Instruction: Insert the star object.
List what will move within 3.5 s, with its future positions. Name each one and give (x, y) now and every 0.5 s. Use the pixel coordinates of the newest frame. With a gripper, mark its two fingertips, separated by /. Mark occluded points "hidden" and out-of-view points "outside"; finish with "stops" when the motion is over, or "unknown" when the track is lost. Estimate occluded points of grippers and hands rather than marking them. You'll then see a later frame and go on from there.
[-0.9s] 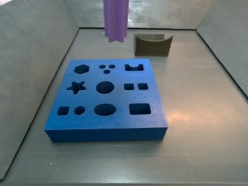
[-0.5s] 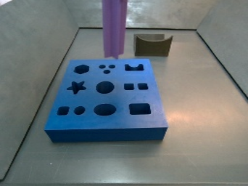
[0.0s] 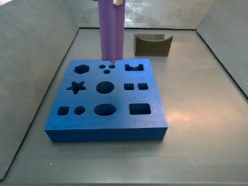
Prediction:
purple star peg: (112, 21) (103, 29) (84, 45) (73, 53) (73, 55) (73, 58) (75, 63) (77, 68)
robot gripper: (118, 4)/(104, 1) (105, 17)/(95, 10) (83, 39)/(76, 31) (71, 46)/(65, 37) (72, 49)/(65, 41) (73, 53)/(65, 45) (75, 59)/(67, 51) (77, 64)/(70, 56)

